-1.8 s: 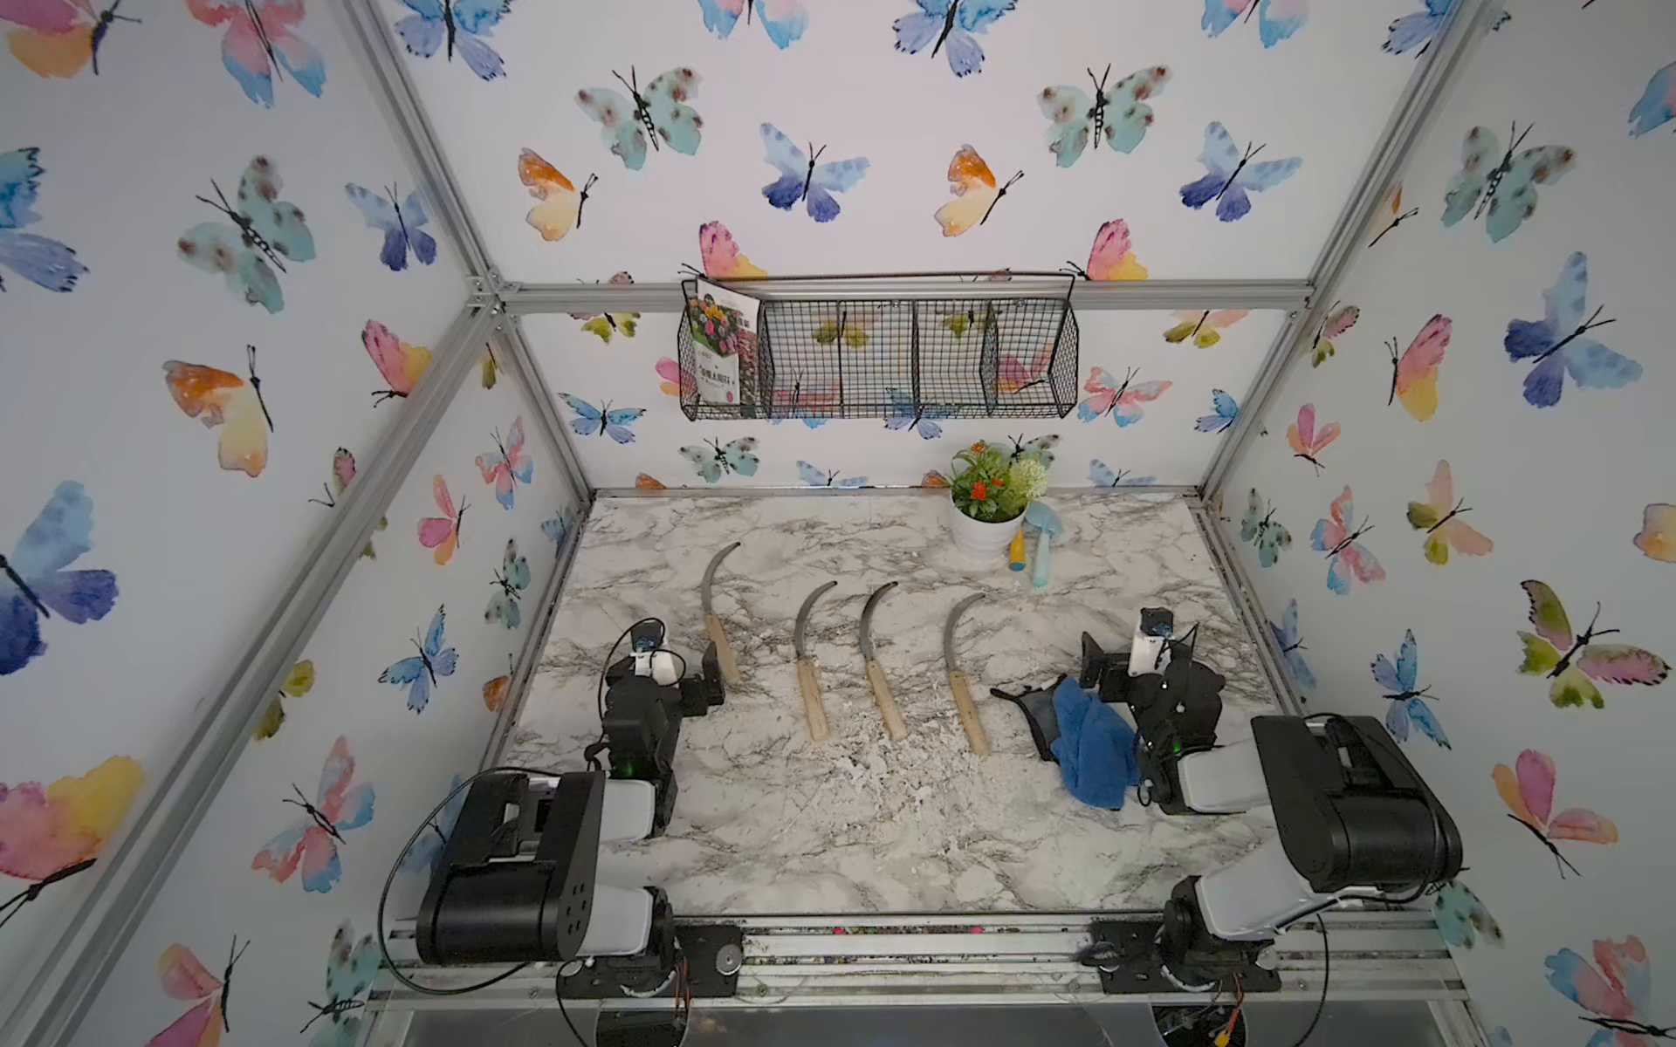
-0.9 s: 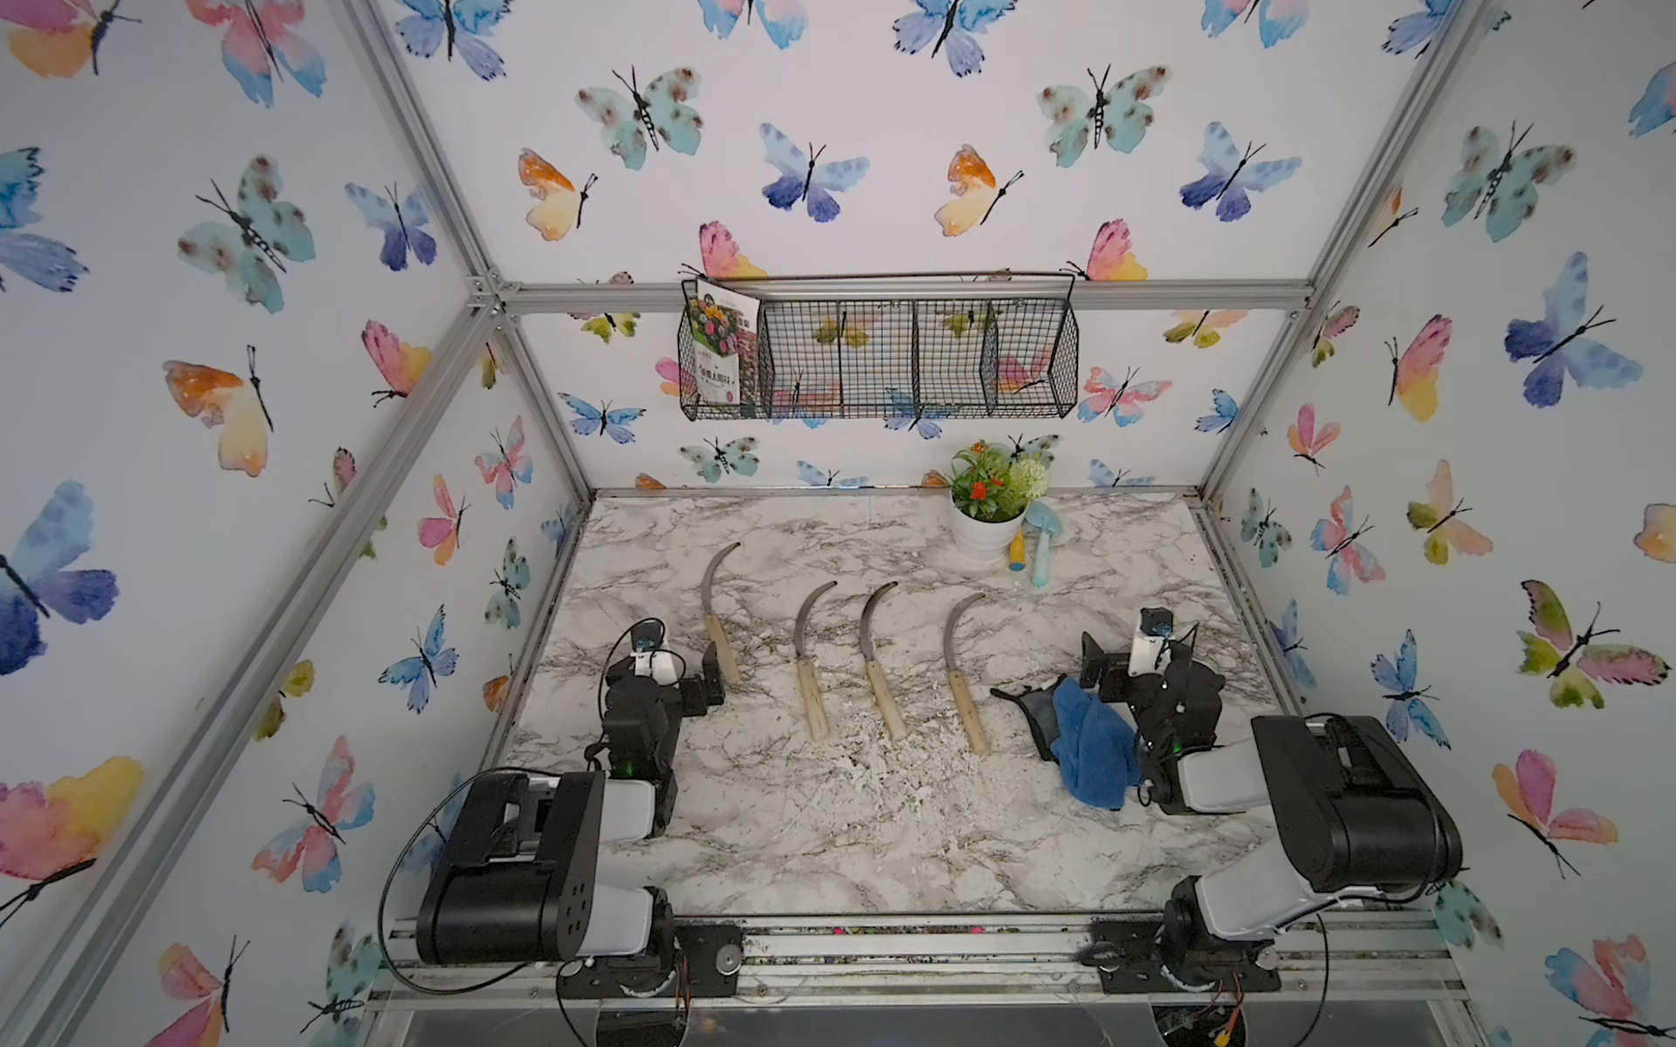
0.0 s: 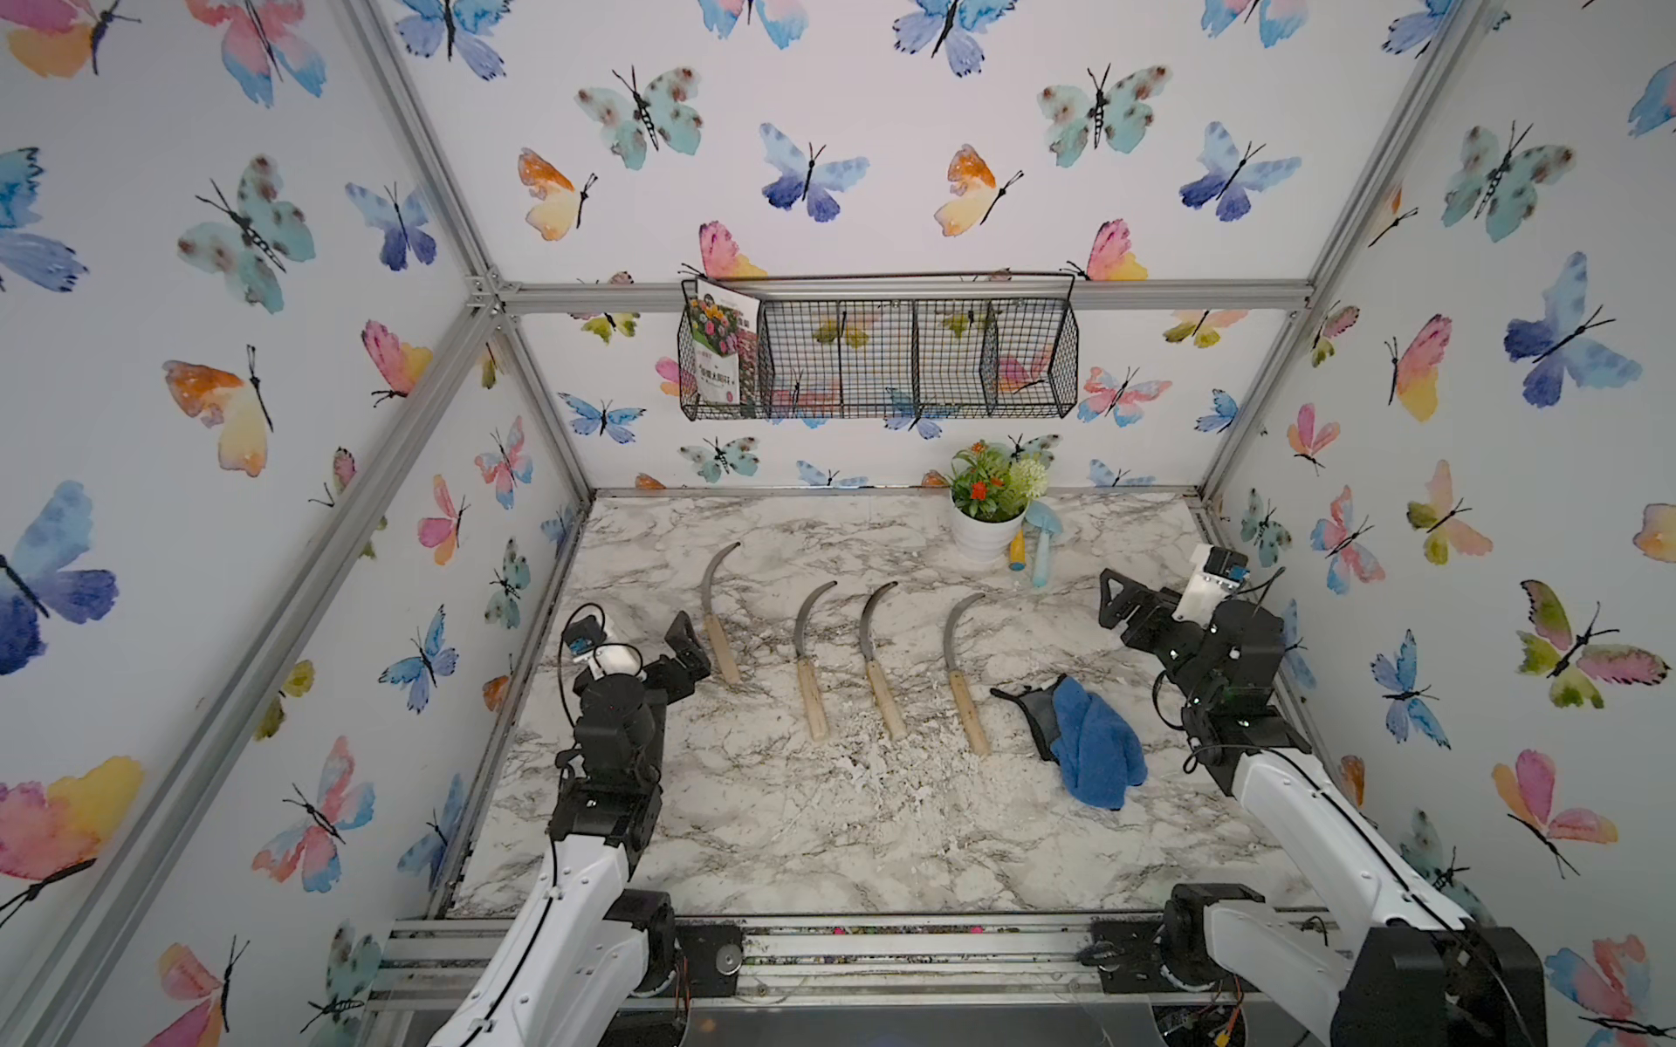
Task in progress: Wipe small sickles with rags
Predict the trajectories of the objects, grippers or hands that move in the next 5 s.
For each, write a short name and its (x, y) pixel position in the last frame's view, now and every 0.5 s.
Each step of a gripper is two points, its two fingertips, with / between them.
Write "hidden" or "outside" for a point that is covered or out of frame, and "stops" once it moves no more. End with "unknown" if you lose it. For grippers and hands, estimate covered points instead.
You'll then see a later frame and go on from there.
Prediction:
blue and grey rag: (1082, 738) (1082, 738) (1082, 738) (1074, 739) (1066, 740) (1049, 725) (1044, 677) (1038, 652) (1041, 656) (1044, 669) (1043, 677)
robot's left gripper: (616, 645)/(680, 615) (601, 721)/(652, 671) (619, 705)/(671, 659) (622, 703)/(674, 657) (625, 702)/(677, 657) (623, 704)/(674, 659) (637, 693)/(684, 651) (692, 682)/(740, 653) (711, 681)/(750, 660) (707, 685)/(736, 668) (705, 690)/(729, 674)
robot's right gripper: (1106, 570)/(1159, 588) (1113, 598)/(1162, 619) (1072, 635)/(1129, 660) (1067, 691)/(1125, 720) (1024, 732)/(1086, 753) (1049, 728)/(1056, 730) (1032, 672)/(1037, 673) (1035, 650)/(1038, 651) (1041, 653)/(1045, 654) (1044, 670)/(1048, 671) (1044, 674)/(1048, 675)

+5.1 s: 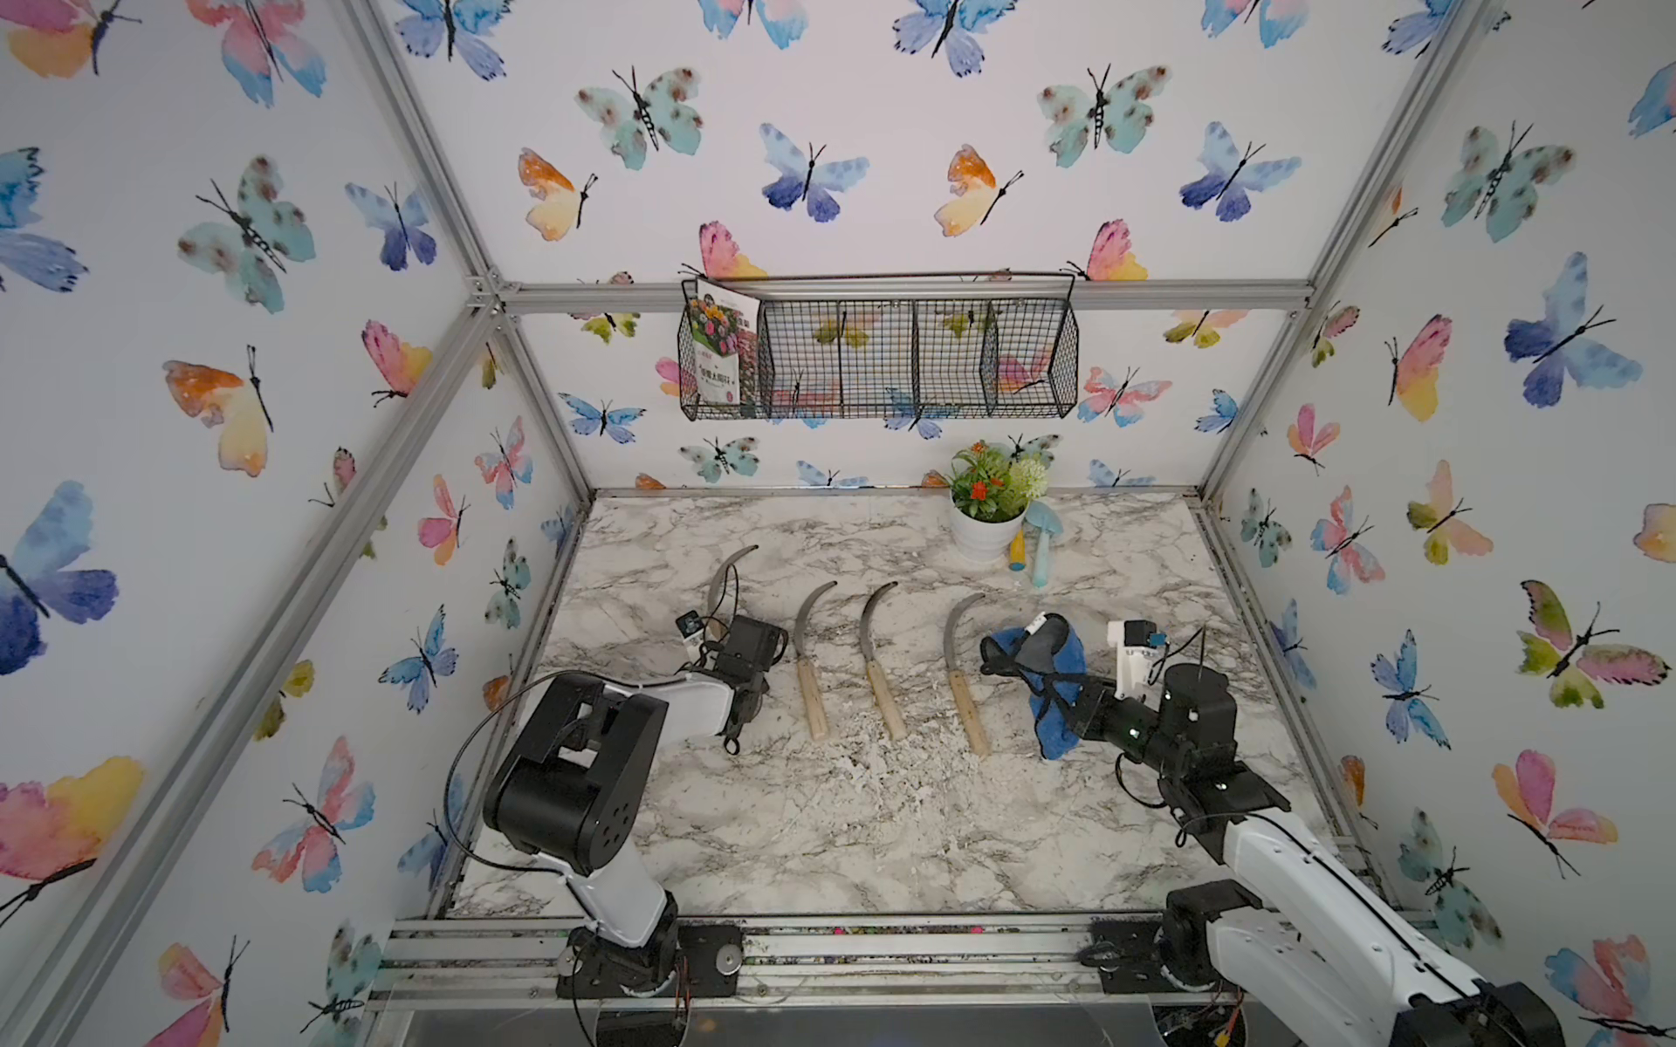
small sickle with wooden handle: (723, 626) (716, 623) (715, 623) (715, 596) (828, 589) (921, 639) (956, 666) (982, 670) (997, 685) (1006, 678) (986, 689)
blue and grey rag: (1042, 678) (1042, 680) (1042, 683) (1046, 683) (1052, 685) (1007, 686) (991, 688) (1013, 686) (996, 674) (979, 691) (990, 691)
robot's left gripper: (706, 689)/(731, 674) (721, 679)/(745, 667) (727, 676)/(744, 667) (725, 669)/(736, 664) (782, 650)/(794, 652) (874, 690)/(883, 698) (911, 701)/(919, 711) (936, 688)/(943, 699) (944, 701)/(950, 713) (951, 699)/(958, 710) (937, 709)/(944, 720)
robot's right gripper: (1044, 675)/(1048, 676) (1045, 675)/(1049, 676) (1044, 680)/(1048, 681) (1047, 678)/(1051, 679) (1052, 683)/(1056, 684) (1019, 680)/(1023, 680) (989, 684)/(994, 685) (1014, 683)/(1019, 684) (996, 664)/(1001, 665) (967, 689)/(970, 689) (996, 682)/(1001, 682)

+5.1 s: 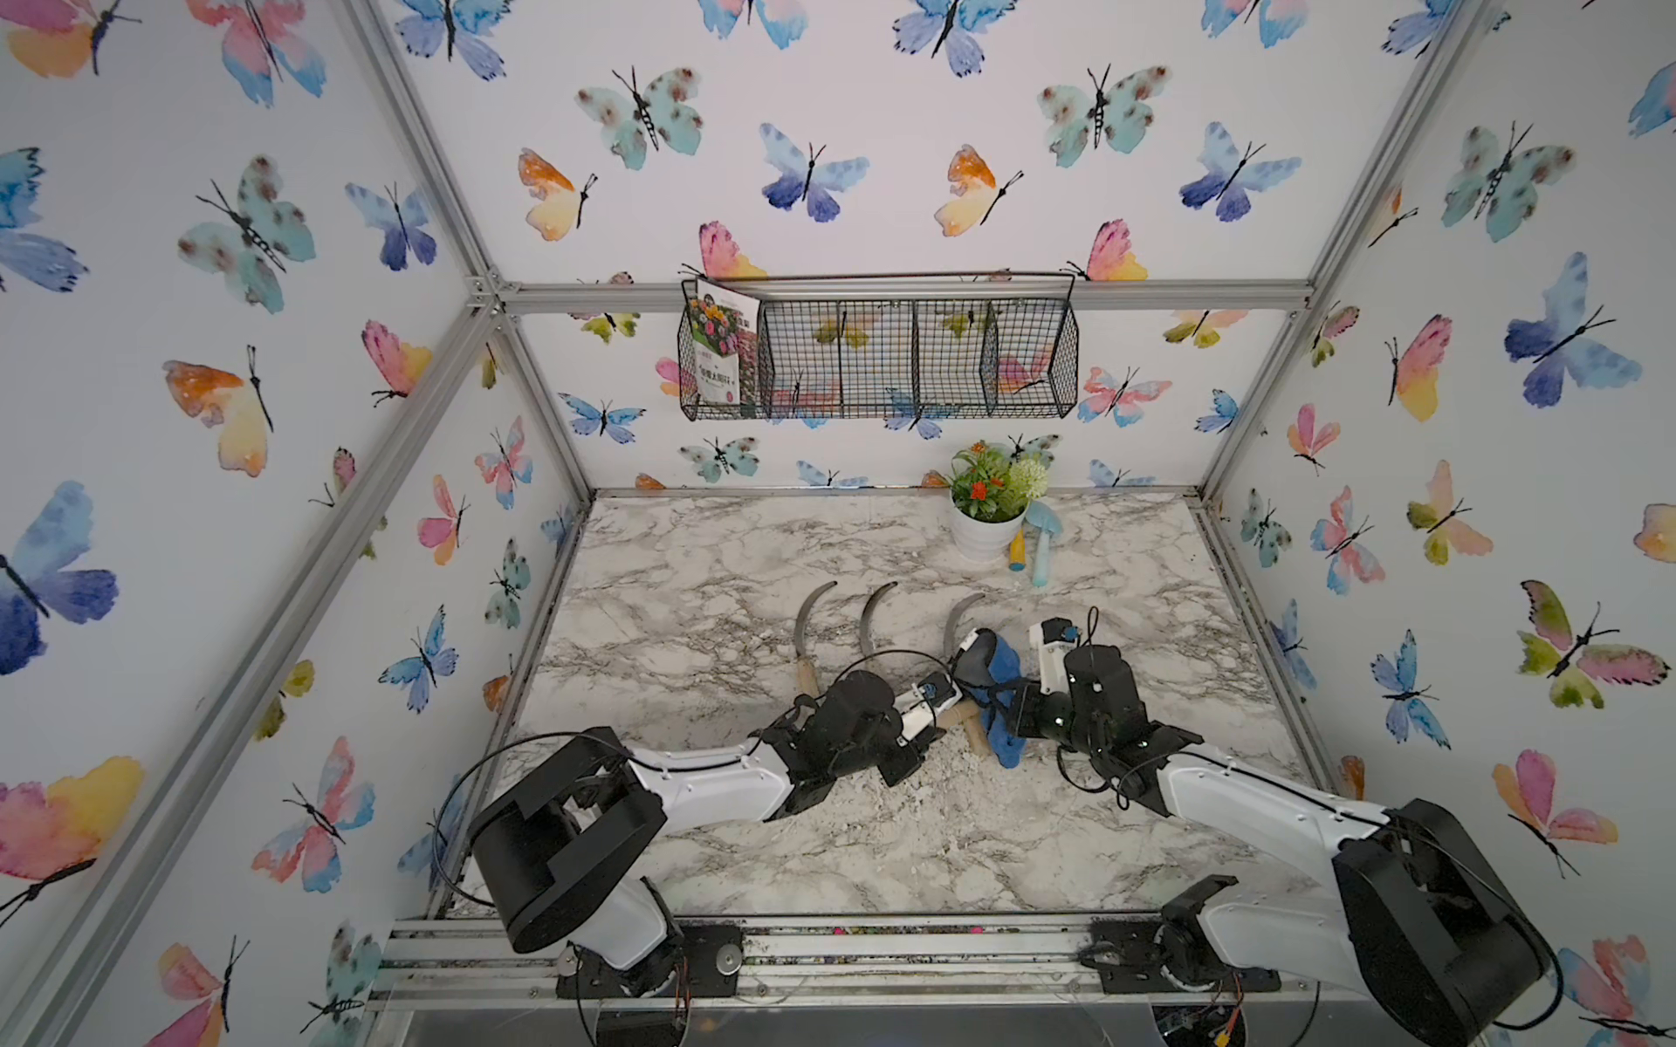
blue and grey rag: (993, 691) (961, 717) (982, 704) (979, 703) (976, 702) (1008, 693) (1091, 673) (1104, 675) (1076, 674) (1009, 666) (1020, 671)
robot's right gripper: (986, 689)/(991, 689) (950, 710)/(954, 710) (974, 704)/(980, 705) (956, 703)/(962, 703) (933, 714)/(938, 714) (1000, 700)/(1005, 701) (1096, 665)/(1101, 668) (1108, 680)/(1114, 684) (1071, 672)/(1076, 675) (999, 663)/(1005, 665) (1015, 669)/(1020, 671)

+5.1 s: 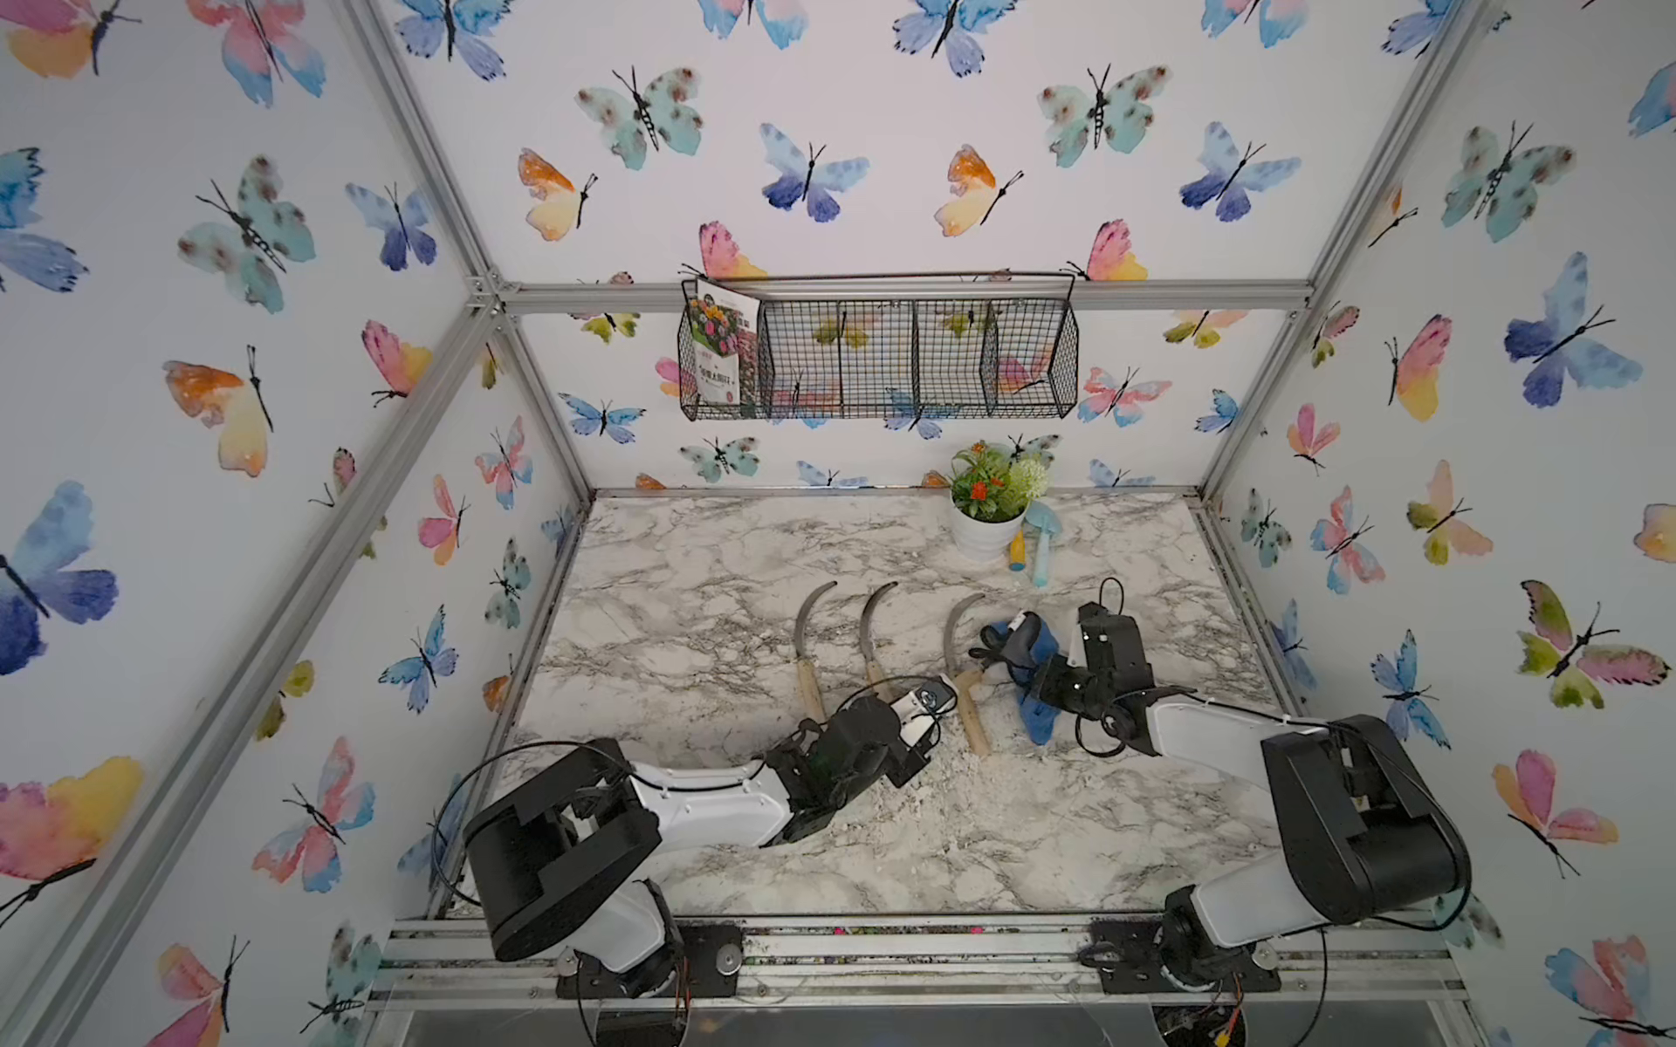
small sickle with wooden handle: (985, 670) (981, 667) (978, 663) (977, 662) (977, 661) (977, 660) (953, 649) (919, 632) (925, 627) (932, 621) (943, 612)
blue and grey rag: (1027, 673) (1010, 670) (994, 668) (1009, 667) (1010, 663) (999, 651) (1032, 645) (1044, 659) (1002, 678) (963, 683) (935, 631)
robot's left gripper: (926, 705)/(935, 715) (926, 704)/(935, 715) (920, 699)/(929, 709) (920, 699)/(929, 709) (921, 698)/(930, 709) (920, 698)/(929, 709) (916, 698)/(926, 708) (855, 669)/(867, 675) (821, 659)/(832, 660) (865, 682)/(874, 686) (896, 682)/(905, 687)
robot's right gripper: (1032, 669)/(1037, 671) (1035, 670)/(1040, 672) (980, 665)/(985, 666) (1031, 663)/(1037, 665) (1012, 661)/(1017, 663) (989, 640)/(995, 641) (1057, 648)/(1062, 650) (1081, 638)/(1087, 641) (1042, 658)/(1047, 659) (968, 684)/(973, 684) (933, 619)/(938, 619)

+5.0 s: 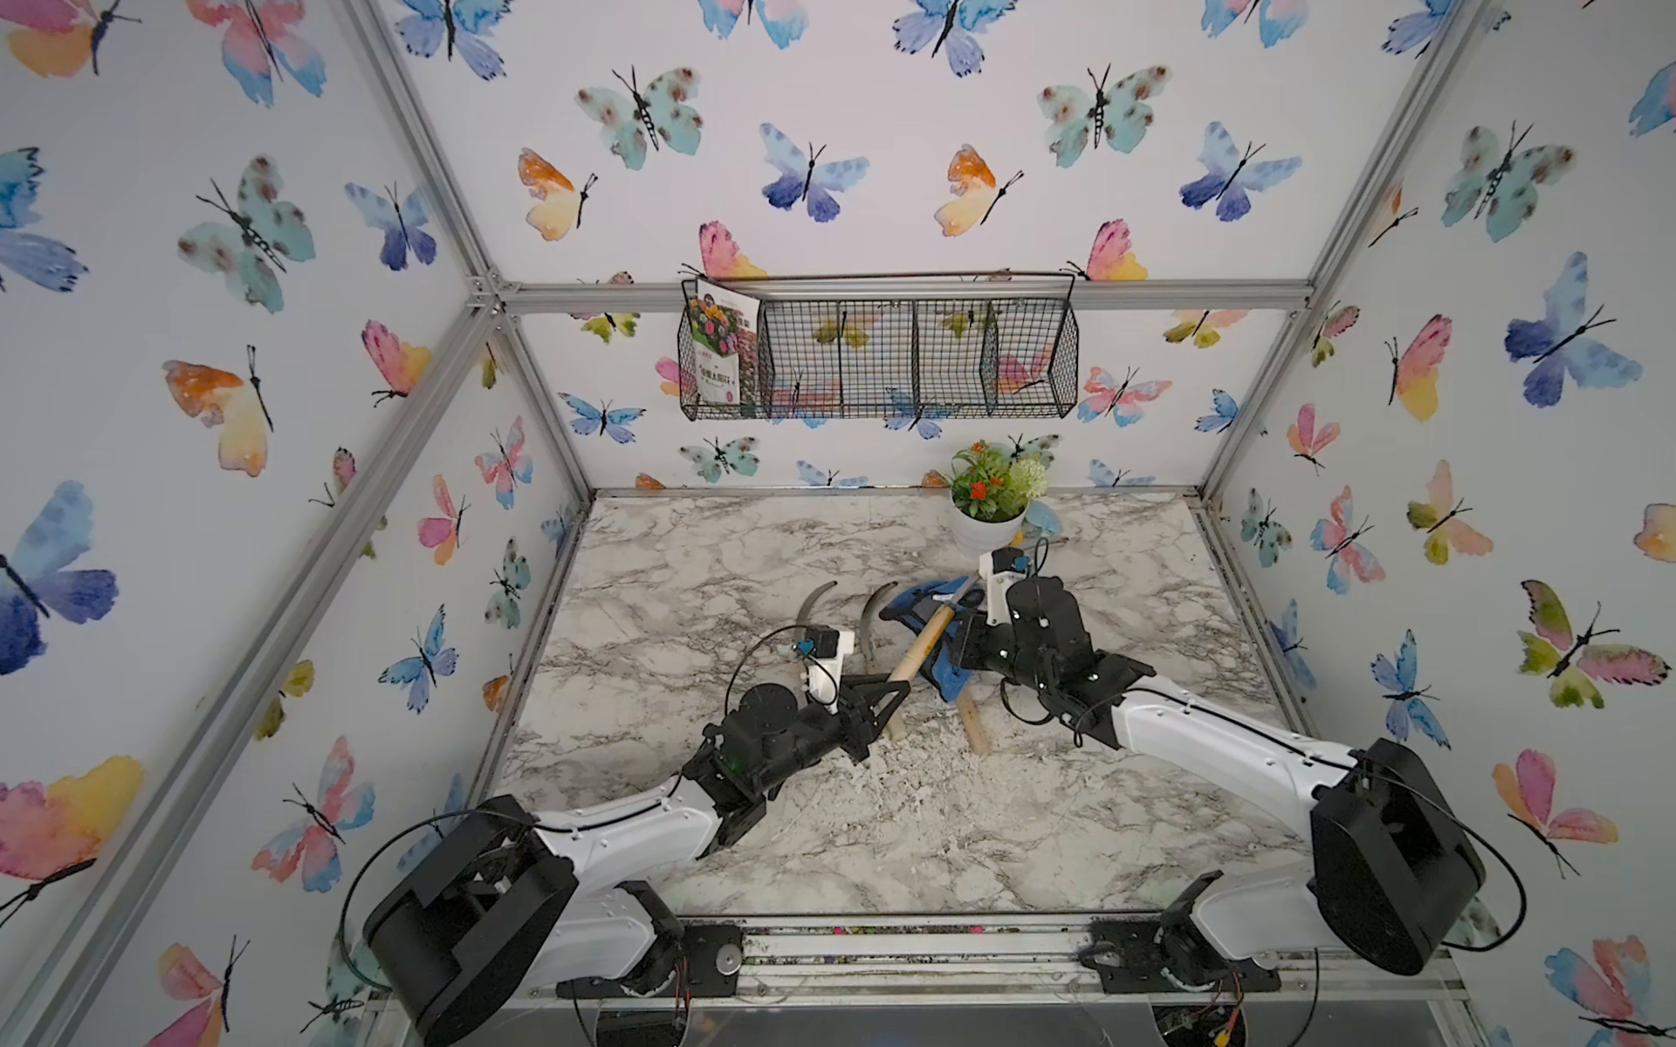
small sickle with wooden handle: (943, 612) (917, 592) (884, 586) (851, 580) (827, 576) (839, 577) (848, 578) (843, 578) (846, 578) (846, 576) (862, 578)
blue and grey rag: (935, 631) (904, 623) (927, 643) (950, 662) (960, 682) (914, 700) (877, 714) (877, 712) stops
robot's left gripper: (896, 682)/(905, 687) (894, 685)/(903, 689) (896, 687)/(906, 691) (866, 688)/(875, 692) (835, 654)/(844, 657) (853, 669)/(861, 673) (863, 663)/(871, 668) (861, 662)/(868, 666) (864, 662)/(872, 666) stops
robot's right gripper: (933, 619)/(938, 619) (901, 613)/(907, 613) (892, 623)/(898, 623) (973, 632)/(979, 632) (957, 685)/(962, 684) (887, 723)/(891, 720) (856, 694)/(860, 691) stops

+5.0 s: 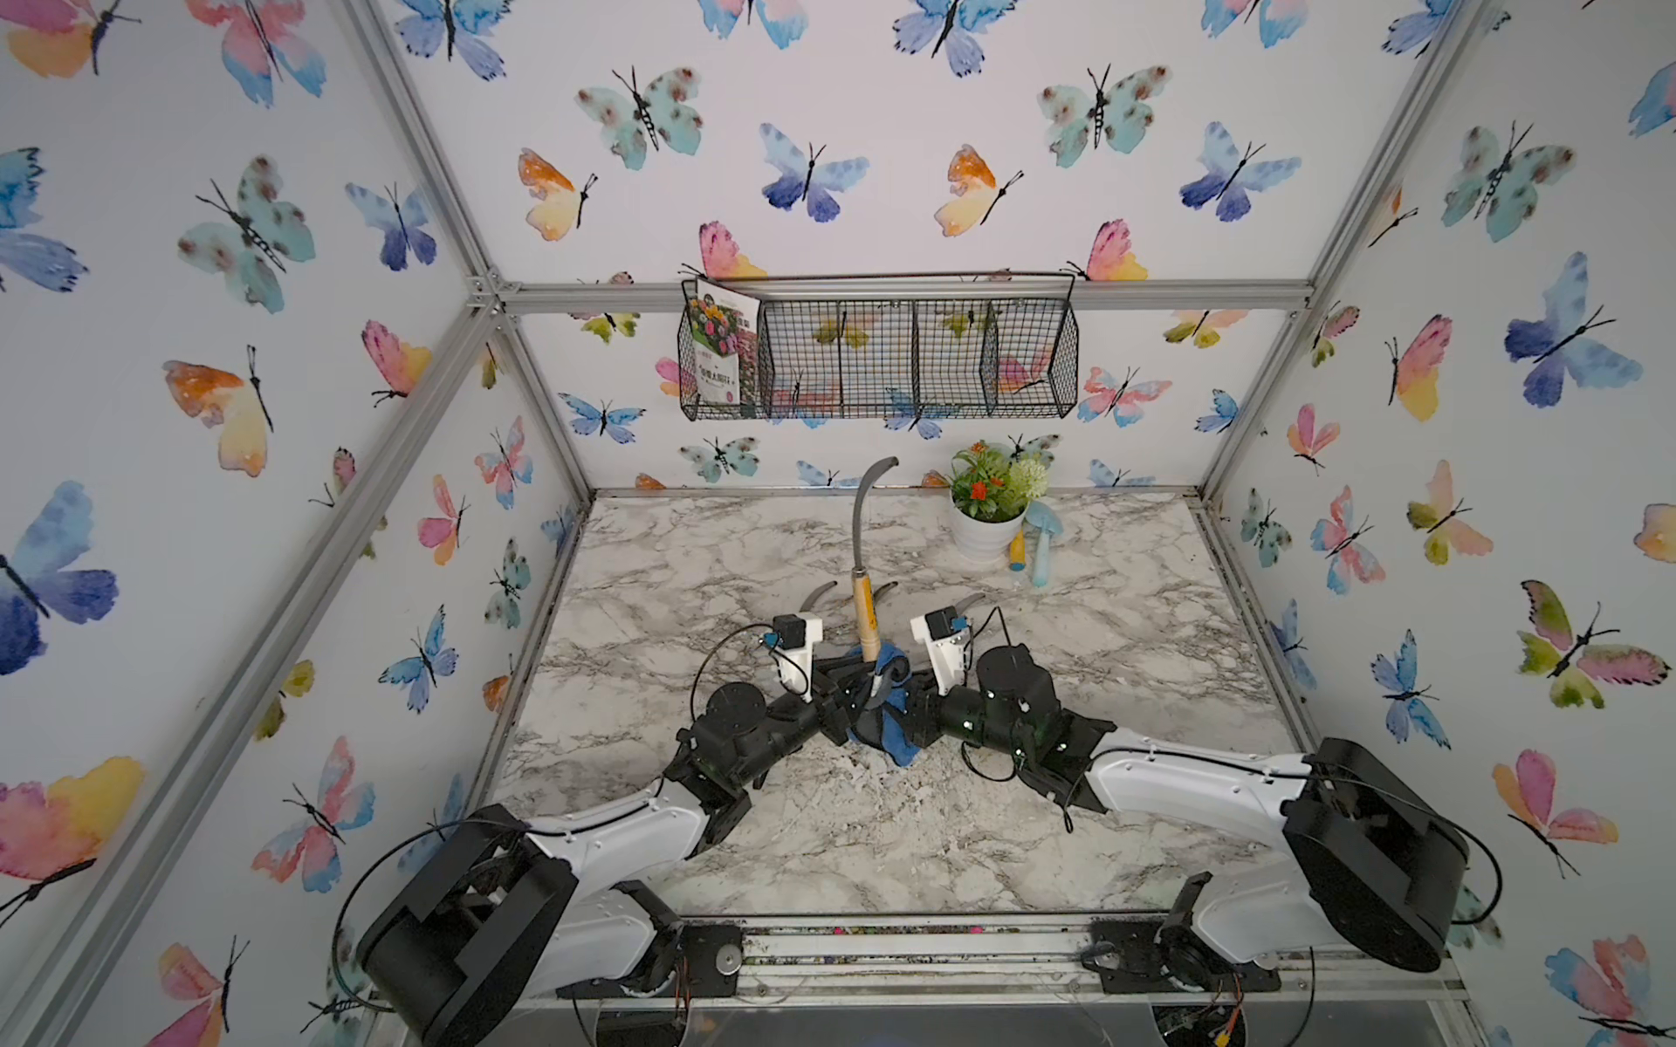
small sickle with wooden handle: (862, 578) (910, 598) (945, 602) (979, 607) (984, 607) (978, 608) (968, 610) stops
blue and grey rag: (888, 704) (955, 664) (963, 674) (972, 683) (996, 635) (991, 639) (975, 671) (975, 655) (978, 641) stops
robot's left gripper: (874, 660)/(882, 665) (901, 687)/(910, 694) (930, 689)/(940, 696) stops
robot's right gripper: (864, 686)/(869, 684) (975, 639)/(979, 639) (958, 663)/(960, 663) (960, 668)/(963, 668) (989, 624)/(990, 624) (985, 649)/(986, 650) (958, 679)/(959, 679) (977, 604)/(978, 604) (953, 680)/(955, 680) (968, 613)/(970, 613) (964, 669)/(965, 669)

